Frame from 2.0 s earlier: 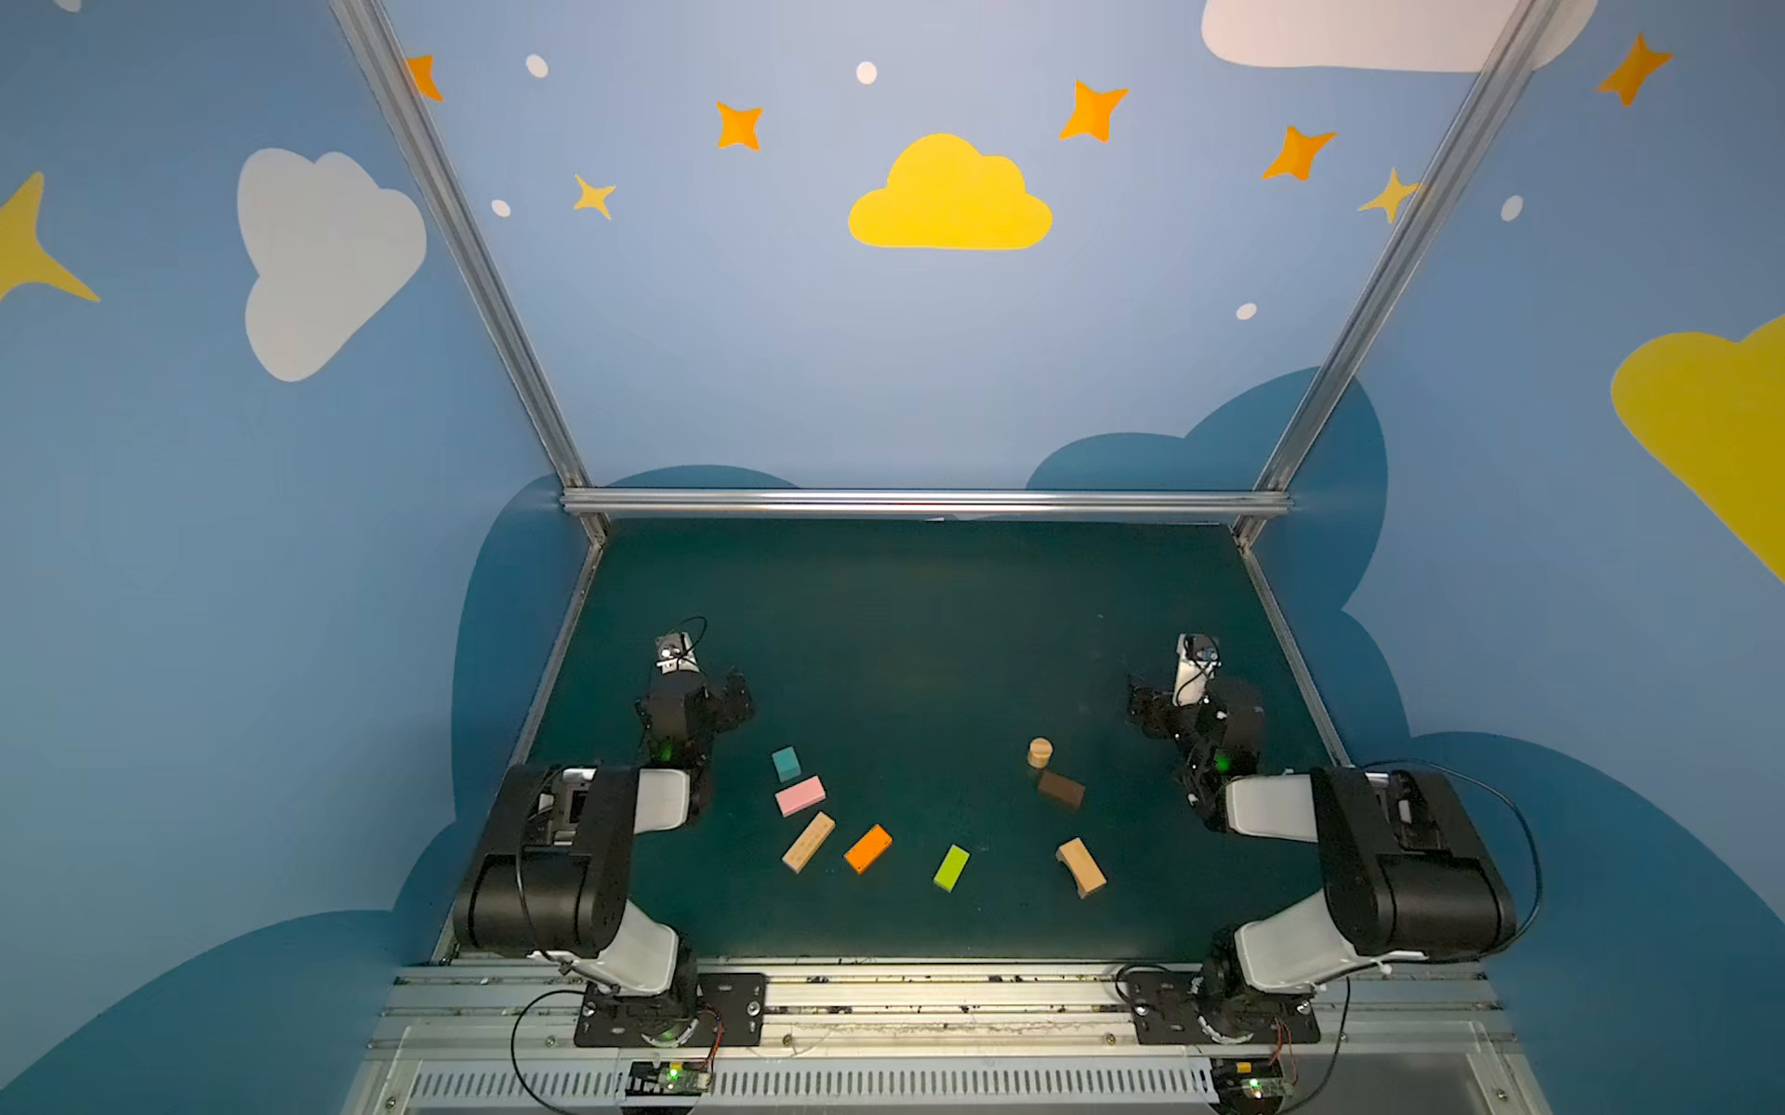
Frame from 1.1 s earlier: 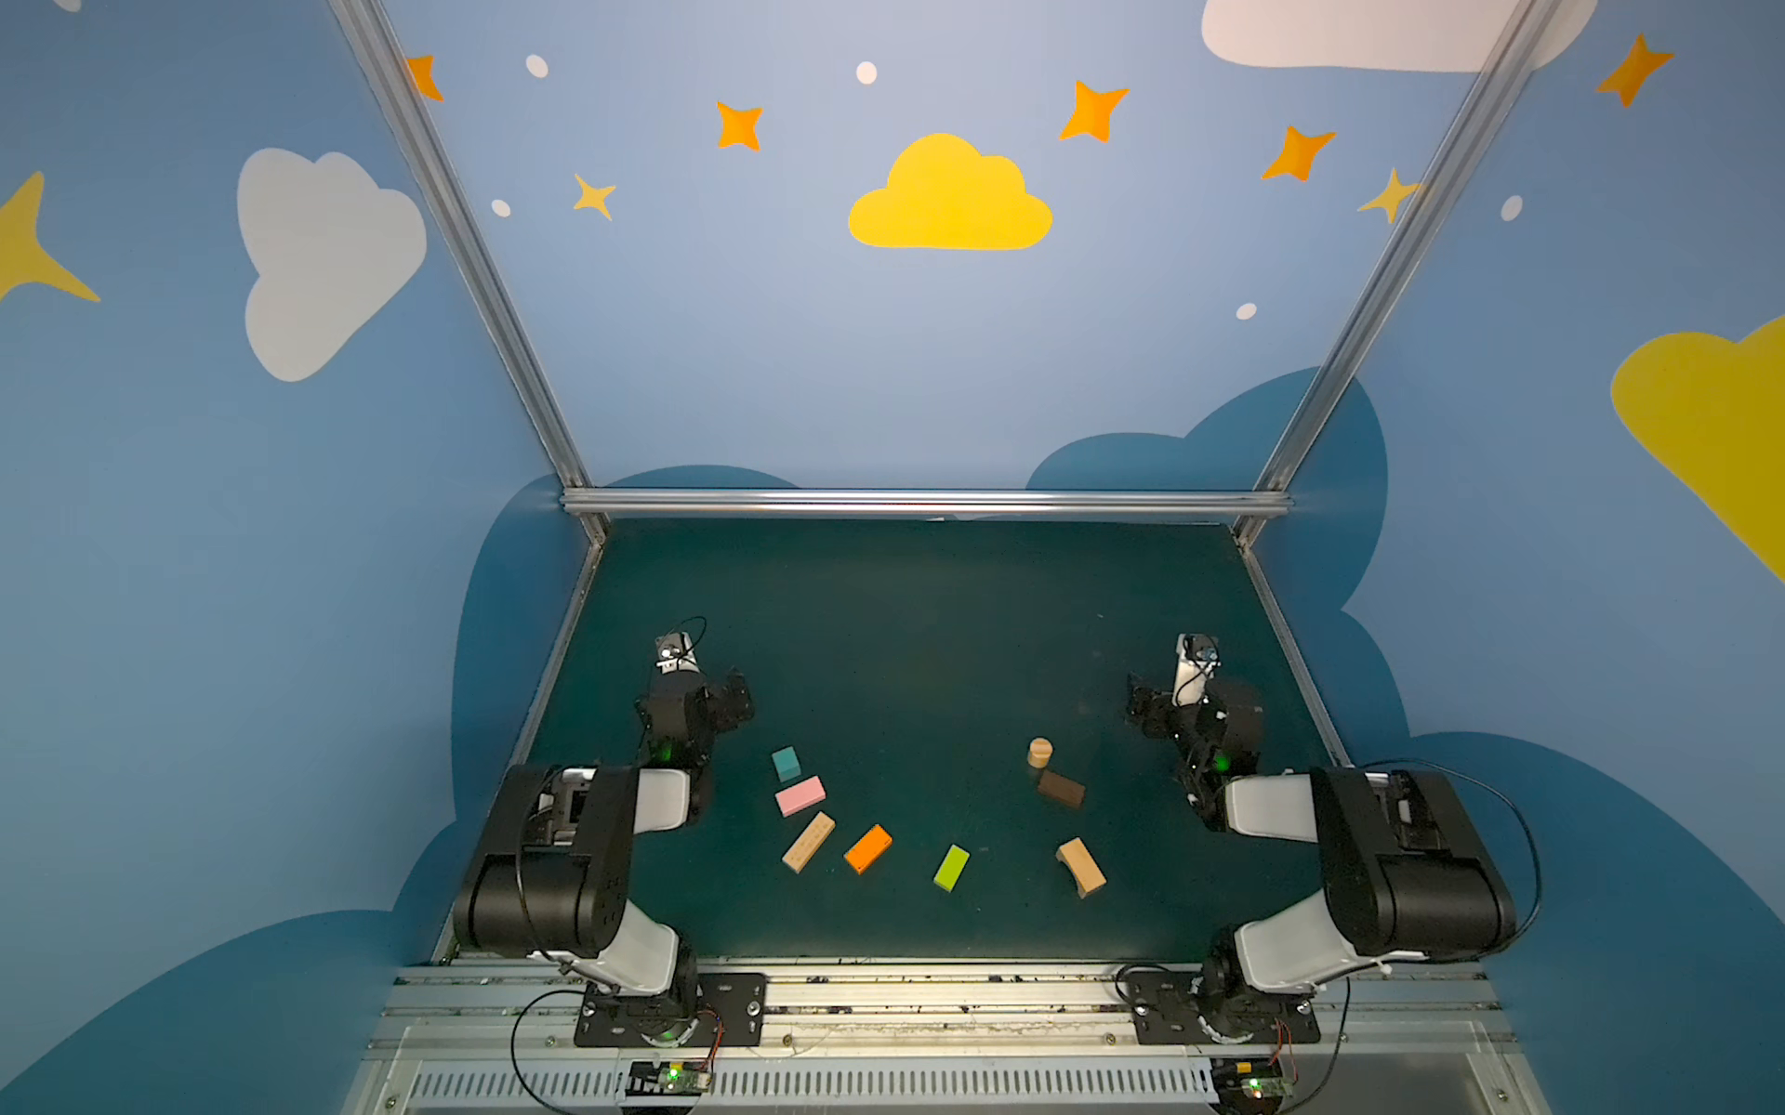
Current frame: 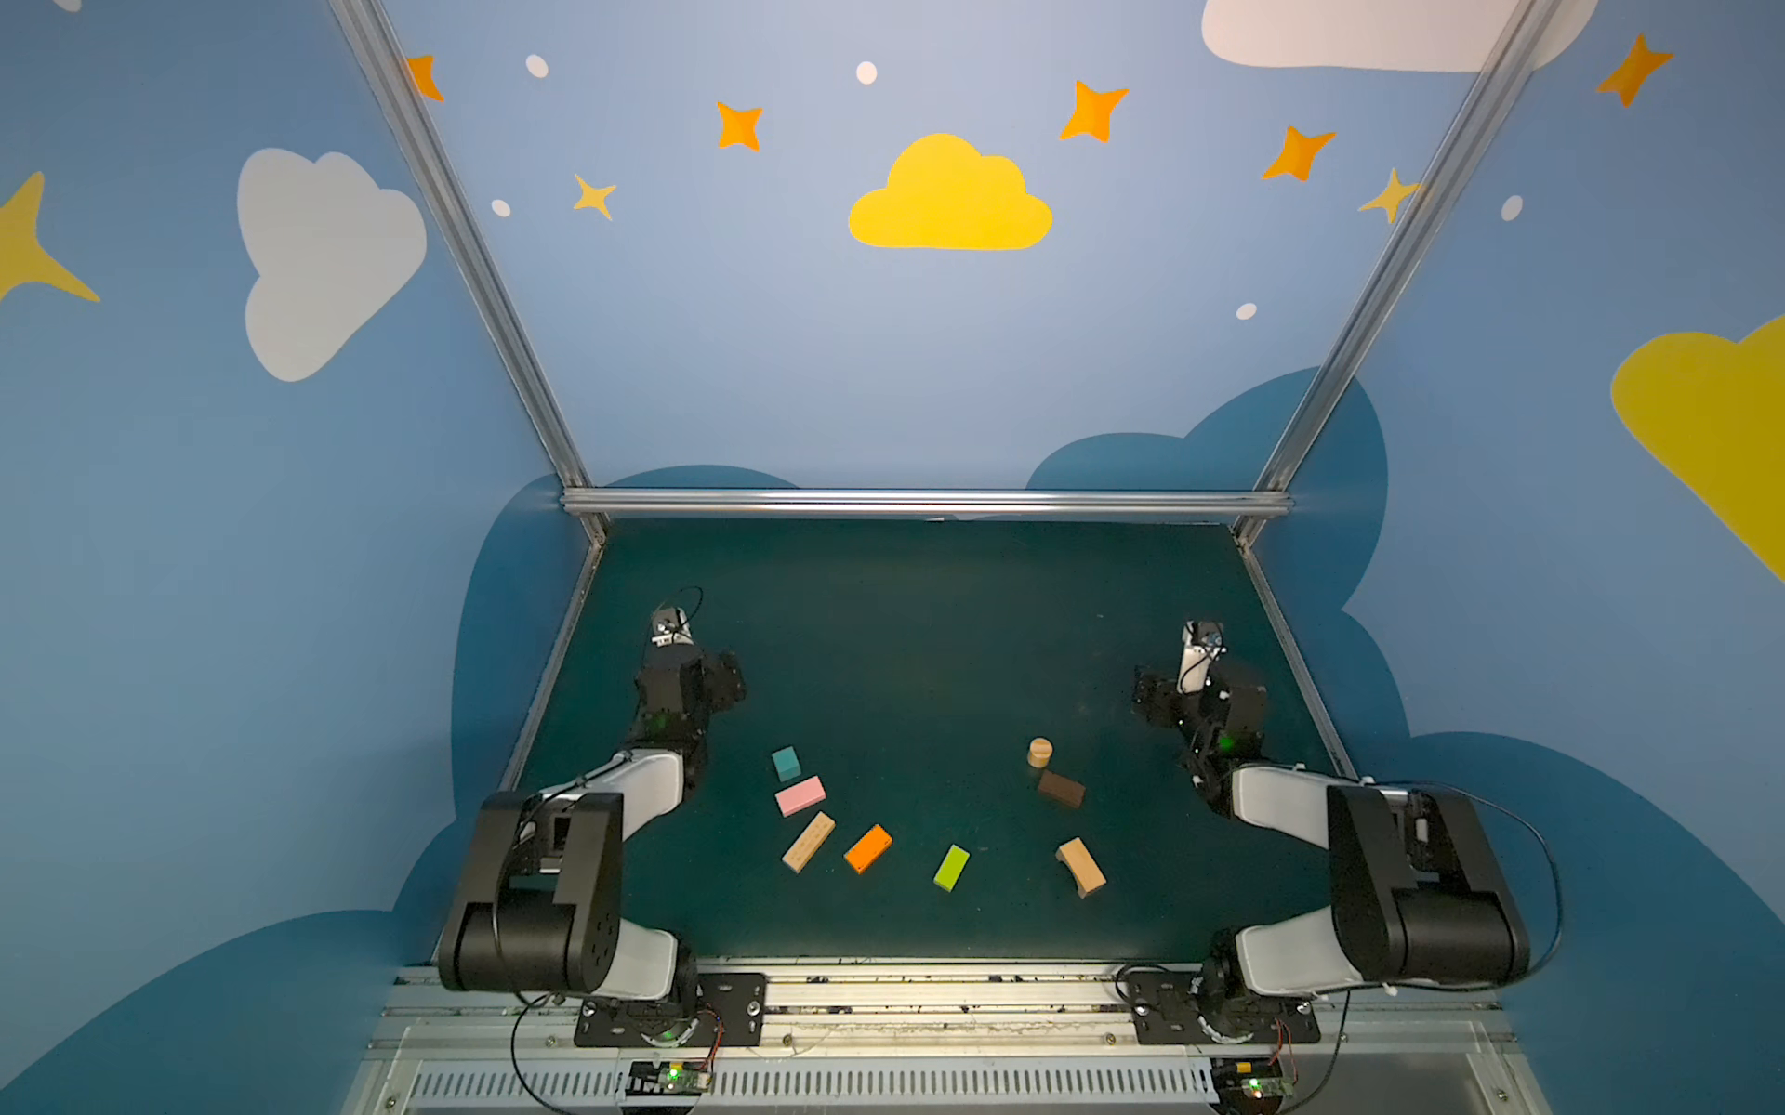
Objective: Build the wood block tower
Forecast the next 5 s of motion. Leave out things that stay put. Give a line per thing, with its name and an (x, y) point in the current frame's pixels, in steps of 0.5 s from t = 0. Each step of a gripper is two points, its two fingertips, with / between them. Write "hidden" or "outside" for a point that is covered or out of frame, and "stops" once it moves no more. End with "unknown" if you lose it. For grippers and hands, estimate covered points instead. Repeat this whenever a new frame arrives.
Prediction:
wooden arch block: (1082, 867) (1082, 867) (1082, 867) (1082, 867) (1082, 867) (1082, 867) (1082, 867) (1082, 867) (1080, 867) (1060, 845) (1027, 807)
robot's left gripper: (669, 667)/(725, 654) (697, 641)/(758, 636) (730, 656)/(790, 657) (729, 675)/(790, 679) (738, 682)/(798, 688) stops
robot's right gripper: (1138, 667)/(1198, 671) (1162, 642)/(1225, 650) (1118, 720)/(1179, 729) (1068, 792)/(1129, 802) (1070, 856)/(1121, 855) (1071, 872)/(1120, 865) (1058, 870)/(1101, 861) (1061, 867)/(1100, 859) (1061, 864)/(1088, 859) (1067, 869)/(1083, 866) (1025, 811)/(1042, 810)

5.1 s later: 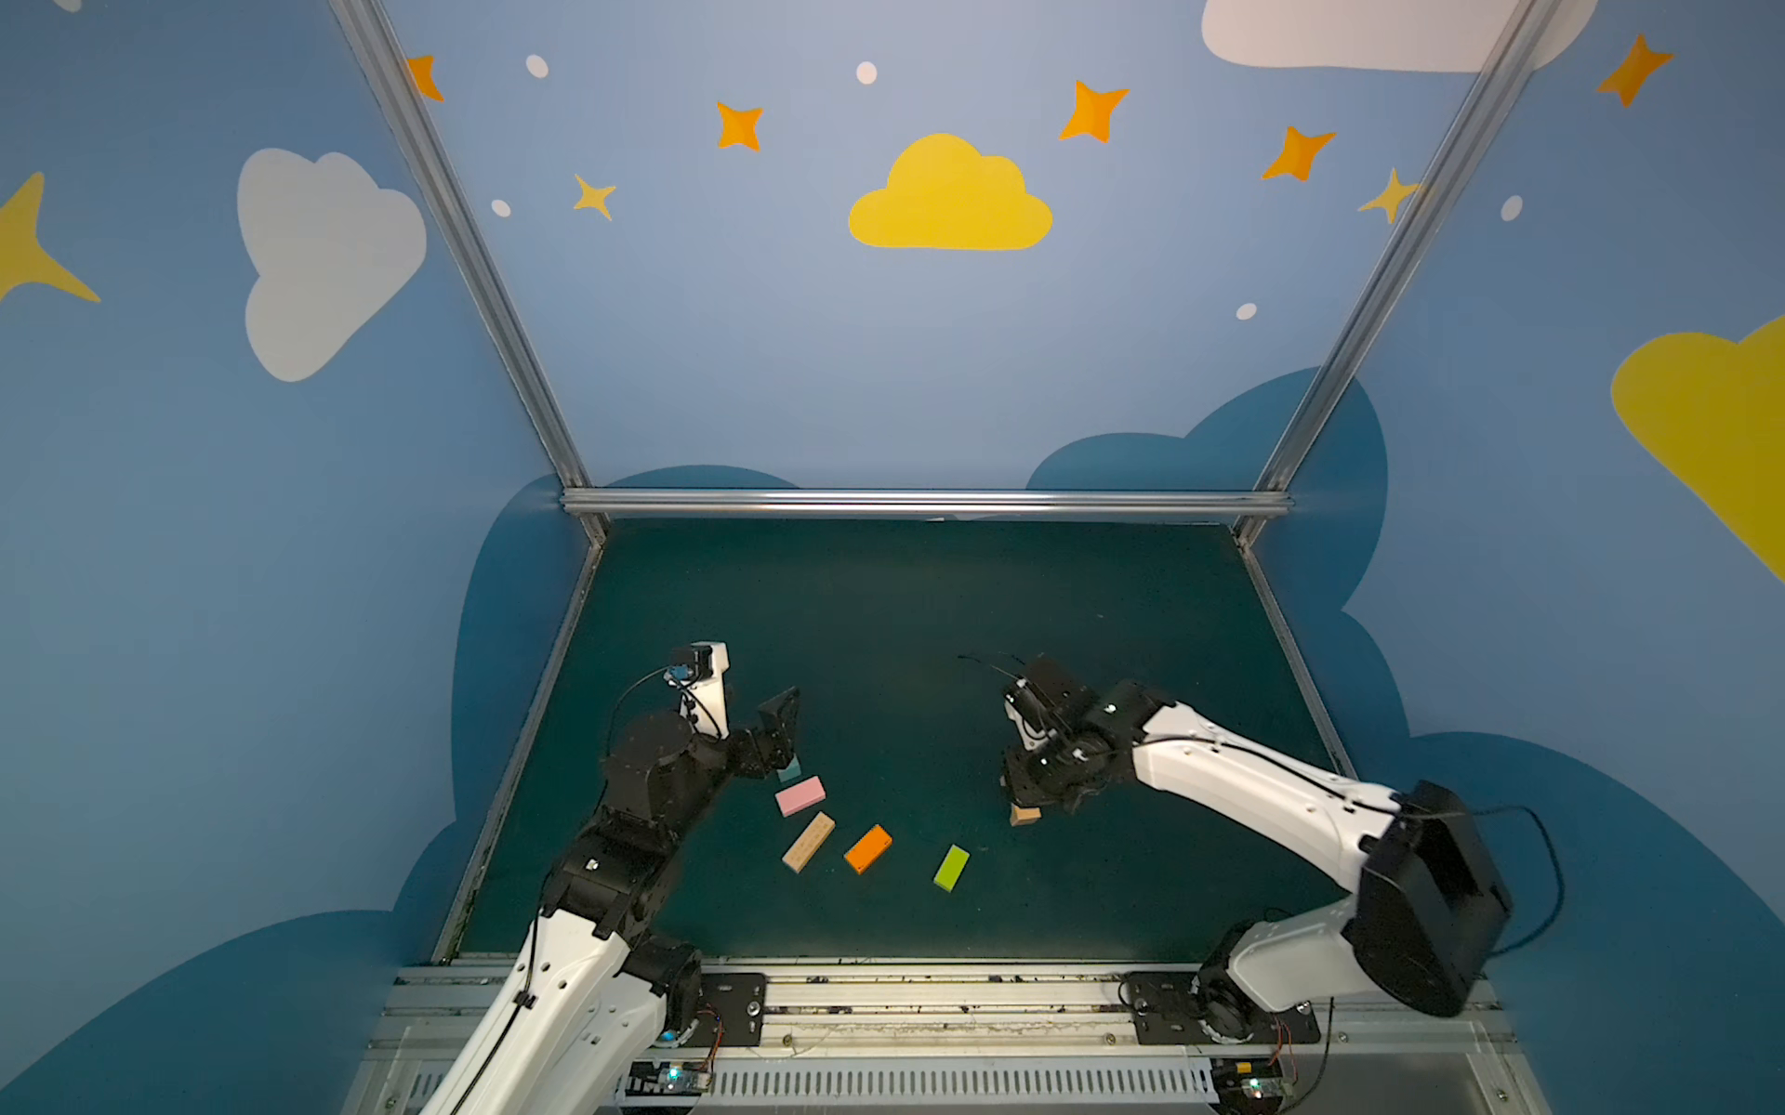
wooden arch block: (1021, 800) (986, 757) (951, 714) (949, 711) (948, 711) (948, 711) (947, 711) (938, 710) (928, 703) hidden hidden
robot's right gripper: (1010, 795)/(1026, 793) (926, 723)/(941, 721) (937, 709)/(955, 709) (924, 707)/(964, 709) (973, 718)/(976, 719) (972, 731)/(972, 731) (961, 729)/(961, 729) (940, 729)/(940, 729) (918, 735)/(918, 735) (909, 722)/(909, 722) (904, 714)/(904, 714)

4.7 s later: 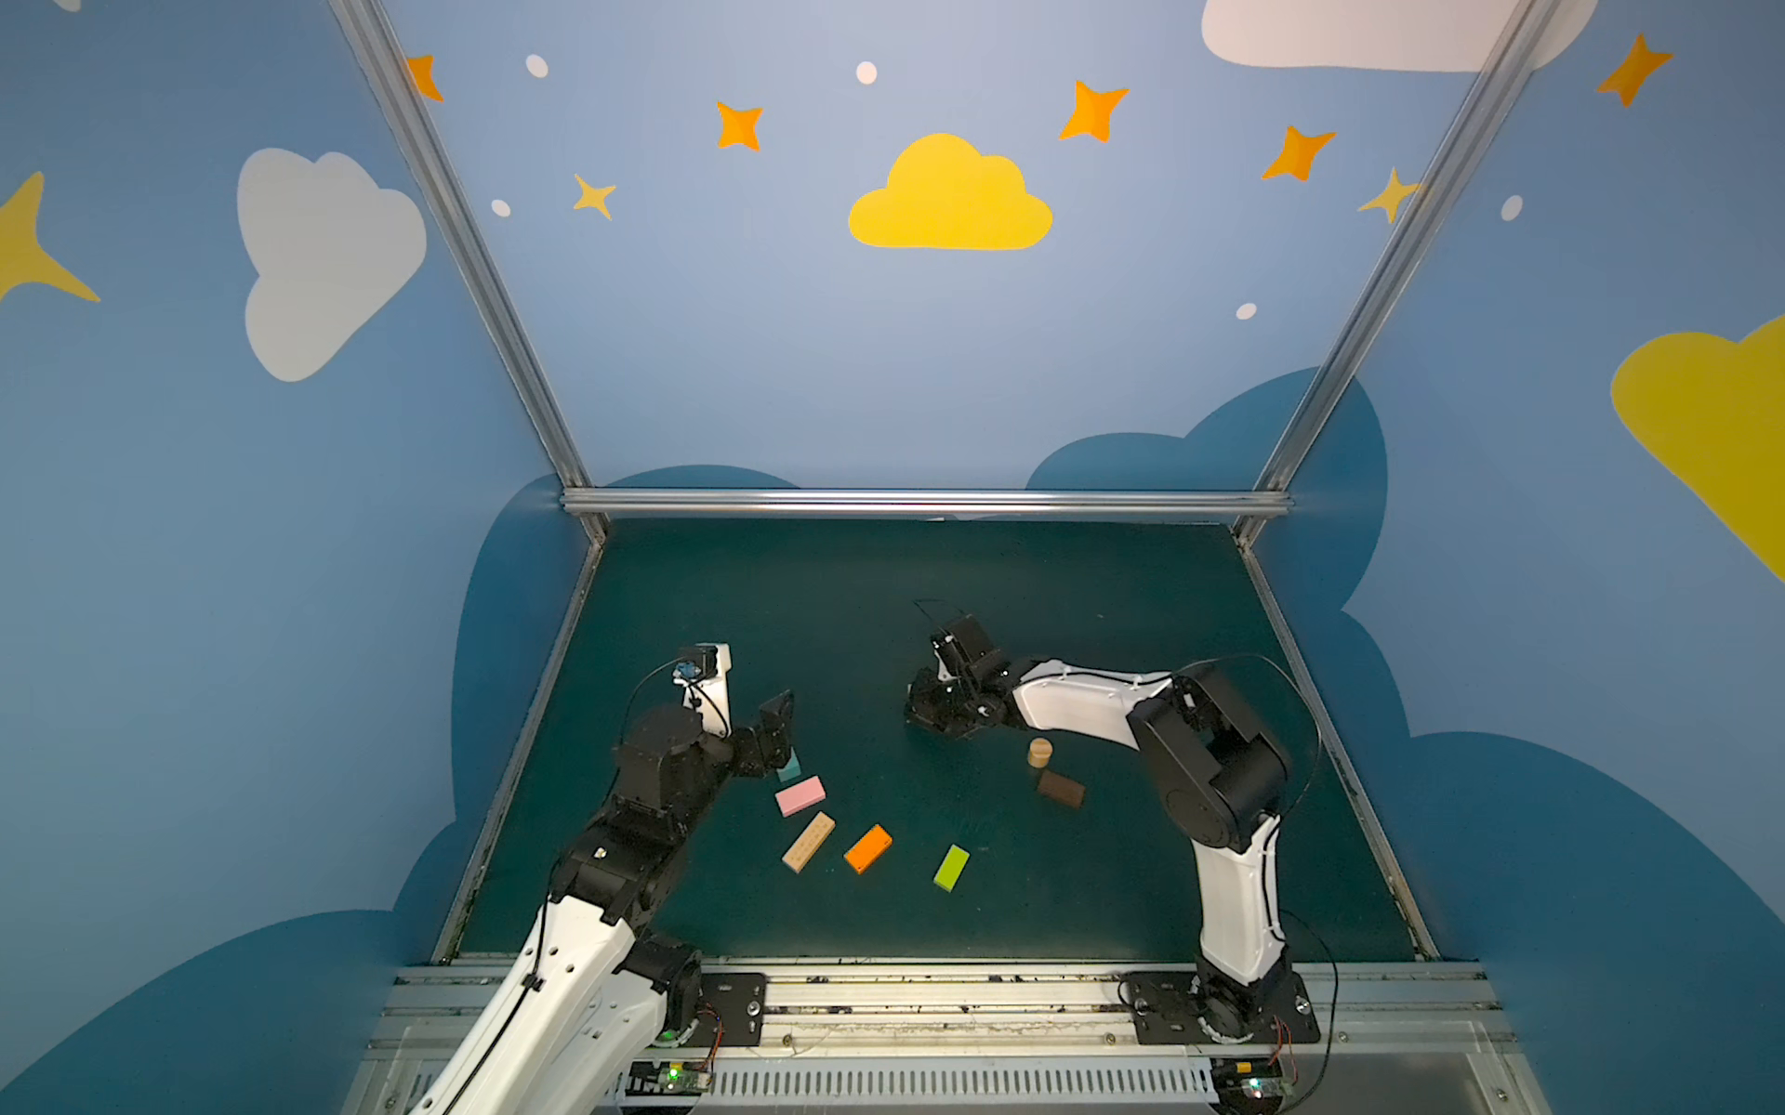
long plain wooden block: (809, 842) (809, 842) (809, 842) (809, 842) (809, 842) (809, 842) (809, 842) (809, 842) (809, 842) (818, 830) (835, 811)
robot's left gripper: (728, 692)/(791, 697) (727, 692)/(790, 696) (740, 697)/(800, 702) (757, 699)/(814, 702) (756, 700)/(813, 698) (751, 773)/(804, 744) (771, 849)/(818, 816) (781, 844)/(832, 829) (781, 848)/(828, 843) (801, 846)/(832, 844) (821, 815)/(837, 814)
robot's right gripper: (905, 715)/(905, 715) (914, 708)/(914, 708) (992, 704)/(992, 704) (1033, 747)/(1045, 749) (1040, 756)/(1062, 760) (1036, 756)/(1066, 761) (1045, 760)/(1076, 766) stops

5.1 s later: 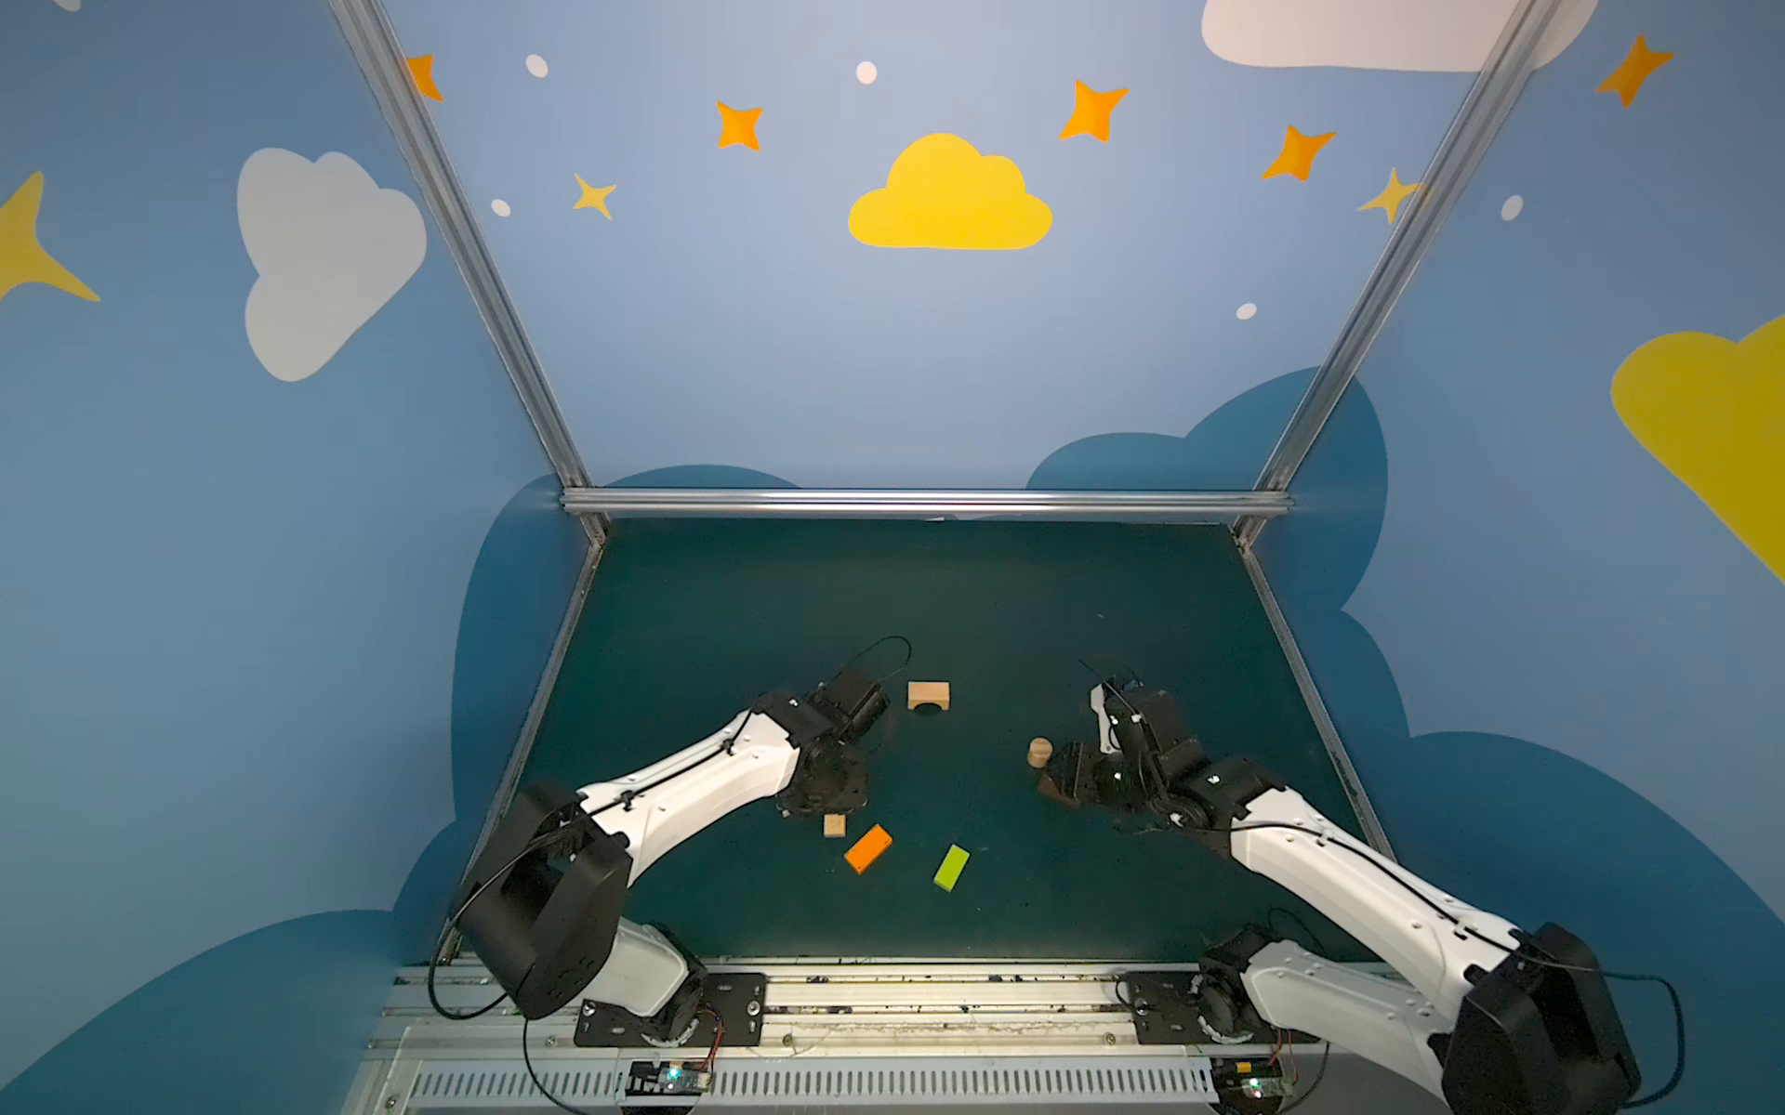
long plain wooden block: (837, 808) (894, 754) (944, 765) (954, 773) stops
robot's left gripper: (827, 802)/(843, 801) (890, 741)/(904, 746) (944, 754)/(954, 763) (957, 765)/(964, 777) (954, 766)/(969, 791) (953, 747)/(977, 787) (897, 681)/(939, 717) (789, 659)/(860, 676) (749, 704)/(821, 701) (738, 709)/(812, 704) (729, 715)/(804, 706)
robot's right gripper: (1050, 766)/(1080, 773) (1074, 761)/(1107, 769) (1112, 759)/(1148, 768) (1123, 765)/(1160, 775) (1125, 765)/(1162, 775) (1120, 767)/(1165, 779) (1085, 757)/(1138, 764) (995, 731)/(1047, 720) (950, 756)/(999, 736) (941, 780)/(989, 756) (931, 778)/(980, 756)

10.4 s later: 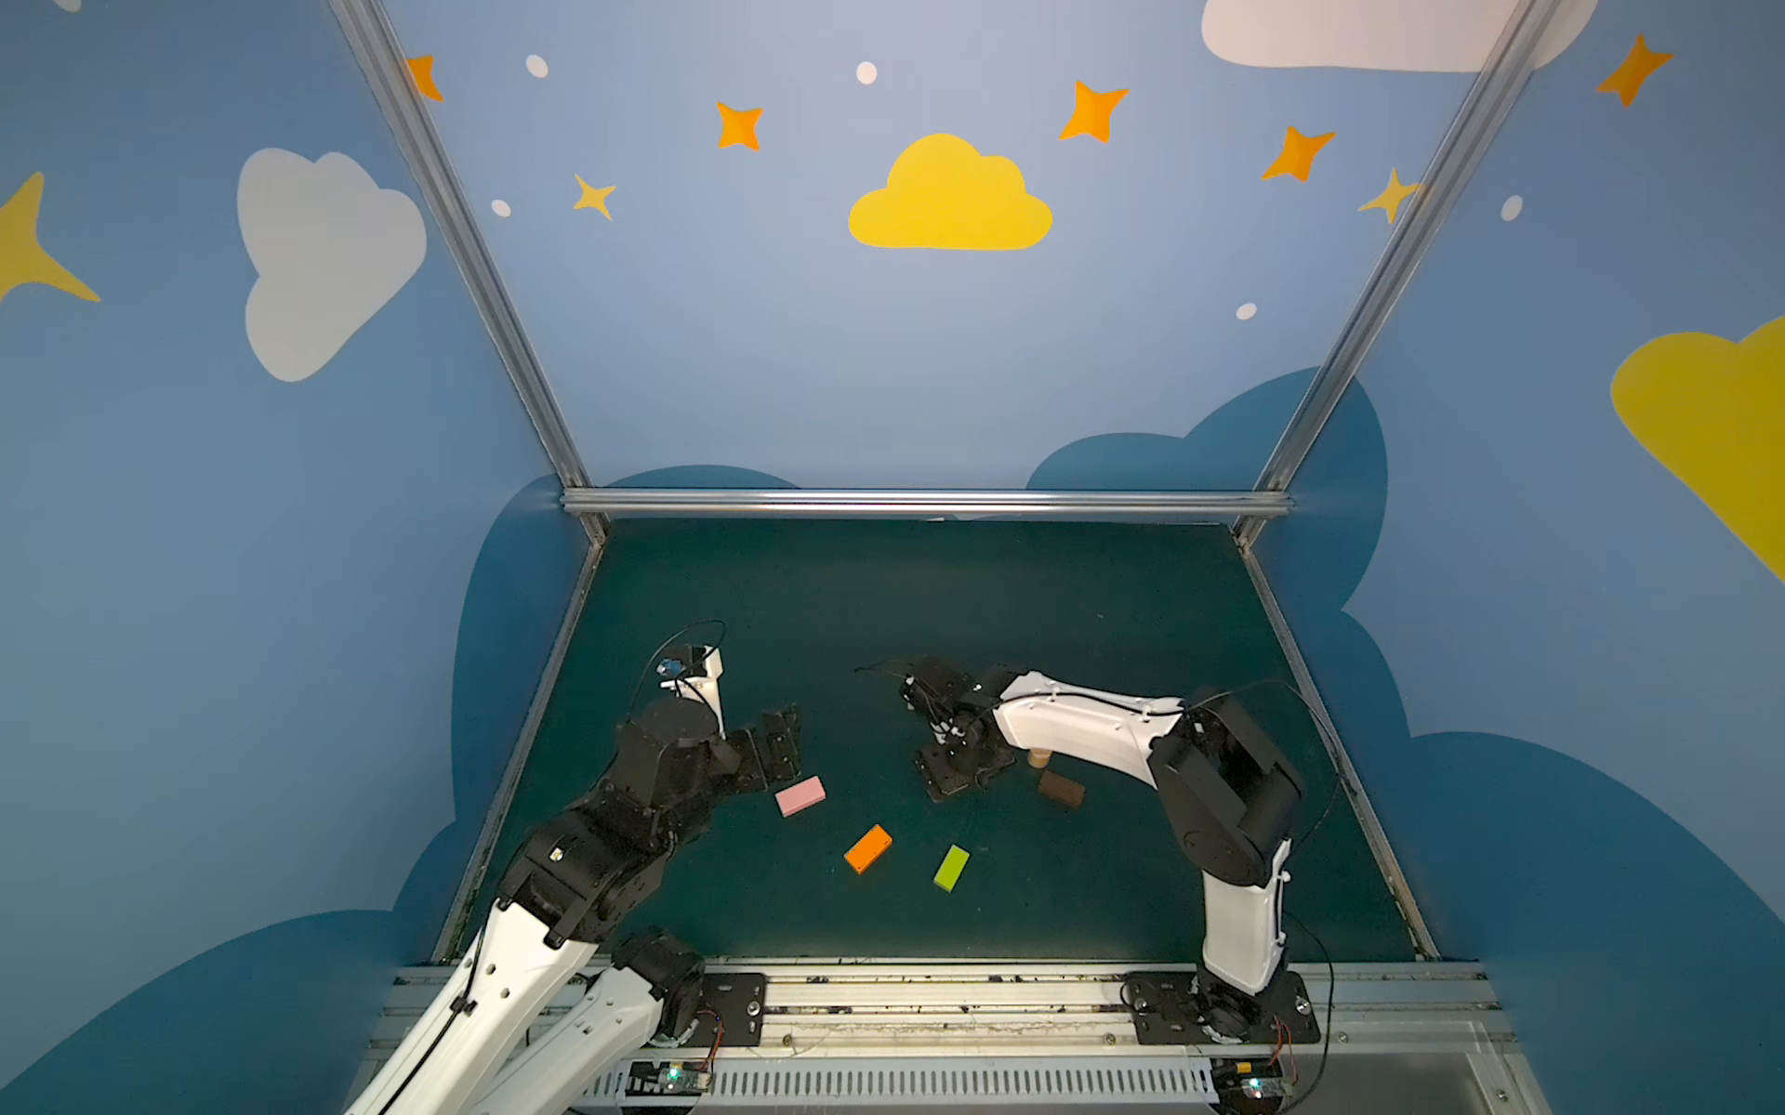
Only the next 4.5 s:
long plain wooden block: (957, 778) hidden hidden (934, 680) stops
robot's right gripper: (933, 790)/(978, 769) (929, 779)/(970, 760) (906, 718)/(951, 703) (907, 685)/(953, 679) stops

